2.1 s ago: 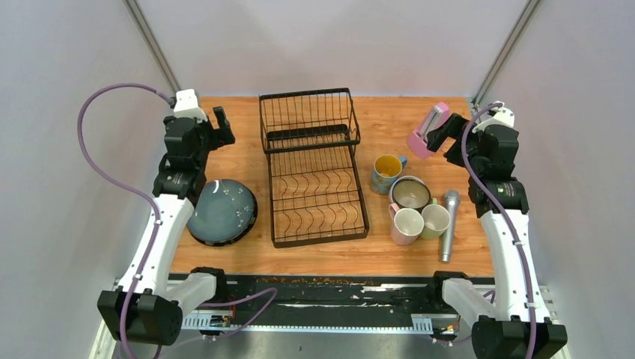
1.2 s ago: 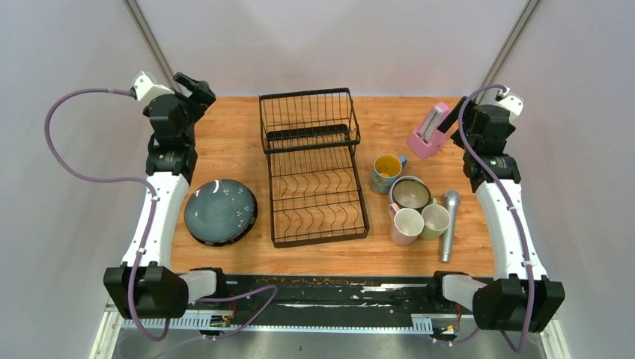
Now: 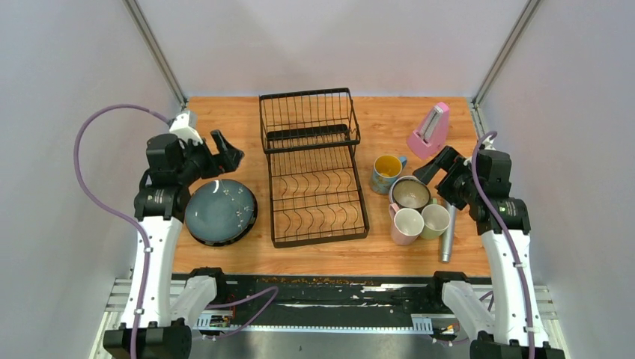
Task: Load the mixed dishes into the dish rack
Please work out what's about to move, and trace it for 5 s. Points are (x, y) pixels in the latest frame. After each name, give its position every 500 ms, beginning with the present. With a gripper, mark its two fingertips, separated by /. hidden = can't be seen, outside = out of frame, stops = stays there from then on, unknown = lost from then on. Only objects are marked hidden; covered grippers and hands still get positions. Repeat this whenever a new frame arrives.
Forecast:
pink mug: (406, 225) (406, 225) (406, 225) (406, 225) (405, 225) (405, 225) (399, 223) (391, 221) (383, 207) (374, 199) (368, 194)
left gripper: (215, 131)/(242, 154) (221, 154)/(252, 177) (225, 157)/(253, 182) (227, 161)/(254, 188) (227, 163)/(254, 190) (227, 164)/(254, 191) (229, 162)/(258, 190) (250, 165)/(276, 196) (272, 162)/(295, 192) (307, 159)/(325, 190) (347, 168)/(355, 200)
right gripper: (415, 176)/(437, 190) (412, 191)/(433, 207) (409, 208)/(430, 223) (405, 219)/(425, 231) (405, 222)/(422, 232) (406, 223)/(421, 233) (408, 226)/(415, 232) (403, 228)/(411, 231) (395, 214)/(404, 218) (385, 206)/(395, 211) (377, 204)/(386, 210)

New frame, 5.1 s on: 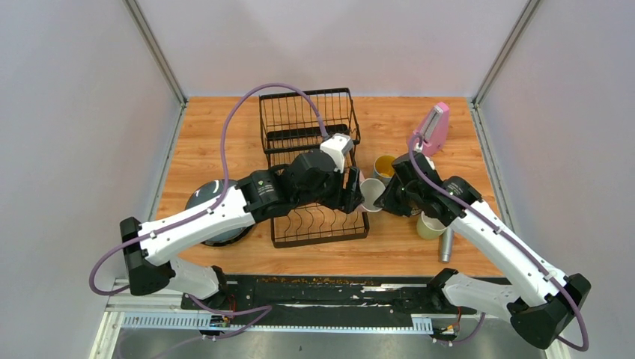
pink mug: (366, 193) (364, 195) (362, 196) (360, 197) (358, 199) (351, 203) (336, 210) (328, 208) (322, 206) (324, 197) (328, 191)
left gripper: (356, 171)/(362, 202) (359, 175)/(362, 203) (361, 179)/(361, 205) (362, 182)/(361, 206) (364, 184)/(361, 207) (360, 189)/(353, 210) (345, 197)/(334, 217) (327, 197)/(321, 216) (306, 192)/(314, 208) (305, 187)/(308, 201) (309, 183)/(308, 197)
right gripper: (375, 203)/(384, 210) (373, 204)/(382, 211) (370, 206)/(380, 213) (369, 207)/(379, 214) (366, 208)/(377, 215) (361, 206)/(372, 215) (350, 201)/(365, 211) (342, 196)/(365, 208) (357, 182)/(373, 199) (357, 189)/(365, 201) (352, 192)/(360, 201)

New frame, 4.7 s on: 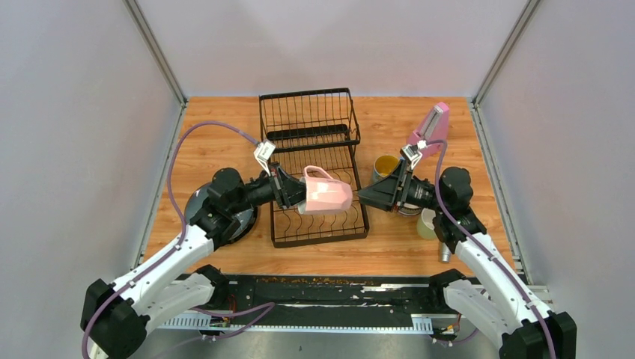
pink mug: (326, 193) (329, 190) (331, 186) (329, 182) (327, 179) (327, 184) (325, 189) (326, 190) (327, 197) (326, 189) (326, 183)
right gripper: (356, 192)/(361, 202) (350, 192)/(359, 200) (344, 191)/(357, 199) (344, 189)/(357, 195) (347, 186)/(356, 191) (346, 183)/(355, 190) (345, 185)/(354, 193) (342, 183)/(354, 194) (337, 183)/(355, 197) (337, 191)/(346, 200) (335, 191)/(345, 200)

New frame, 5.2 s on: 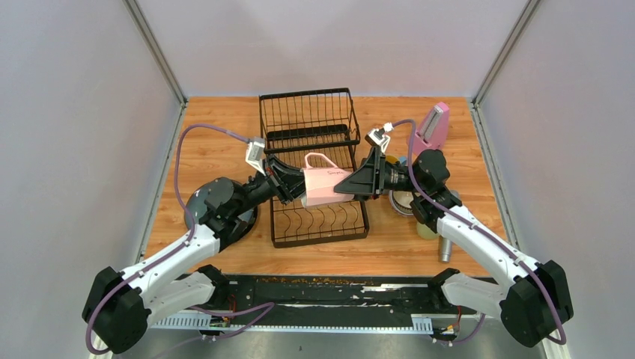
pink mug: (327, 183) (329, 186) (328, 188) (327, 196) (327, 198) (332, 192) (323, 199) (328, 207) stops
left gripper: (308, 176)/(308, 190) (307, 177)/(307, 193) (307, 179)/(307, 194) (307, 187)/(307, 203) (295, 191)/(306, 207) (282, 183)/(303, 205) (272, 183)/(284, 205) (268, 185)/(275, 209) (272, 188)/(279, 212) (274, 188)/(283, 211) (276, 192)/(287, 218)
right gripper: (333, 188)/(349, 198) (334, 183)/(353, 199) (333, 184)/(353, 201) (330, 187)/(351, 209) (329, 189)/(350, 212) (330, 186)/(357, 204) (317, 199)/(338, 200) (316, 207)/(342, 202) (310, 213)/(343, 203) (308, 214)/(343, 203) (320, 217)/(347, 216)

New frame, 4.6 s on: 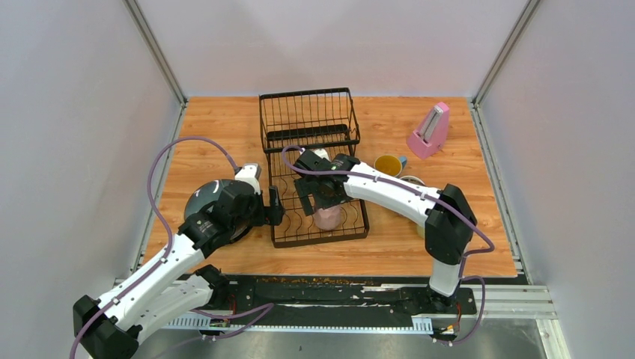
pink mug: (327, 212) (327, 211) (326, 210) (323, 209) (316, 204) (308, 199) (307, 197) (300, 184) (291, 170) (287, 159) (288, 150)
left gripper: (274, 187)/(284, 211) (277, 194)/(288, 220) (279, 200)/(291, 228) (277, 202)/(289, 231) (276, 204)/(287, 233) (274, 205)/(287, 234) stops
right gripper: (308, 214)/(343, 203) (324, 218)/(348, 219) (337, 220)/(351, 232) (326, 209)/(341, 220) (318, 203)/(336, 214) (313, 207)/(333, 219) (304, 210)/(318, 223) (299, 198)/(312, 212) (295, 183)/(308, 197) (288, 176)/(301, 191) (287, 170)/(300, 184)

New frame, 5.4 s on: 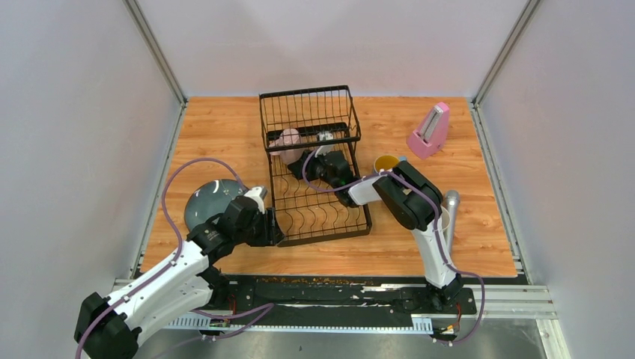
pink mug: (288, 147) (287, 145) (287, 144) (285, 142) (285, 141) (286, 143) (287, 146) (287, 165) (288, 175) stops
black wire dish rack: (315, 166) (314, 164) (313, 162) (313, 161) (313, 161) (313, 163) (314, 167) (315, 186) (316, 192) stops
left gripper: (272, 208)/(284, 238) (271, 207)/(283, 236) (271, 205)/(283, 234) (271, 205)/(284, 233) (270, 205)/(283, 232) (267, 205)/(282, 231) (264, 205)/(280, 230) (263, 204)/(280, 229) (262, 204)/(278, 230) (261, 202)/(281, 227) (268, 199)/(290, 224)
right gripper: (288, 167)/(300, 179) (290, 168)/(302, 180) (292, 167)/(304, 179) (289, 156)/(301, 170) (288, 170)/(302, 183) (288, 201)/(305, 212) (299, 230)/(317, 236) (304, 263)/(323, 266) (309, 233)/(324, 247) (336, 211)/(349, 231) (394, 184)/(396, 206)

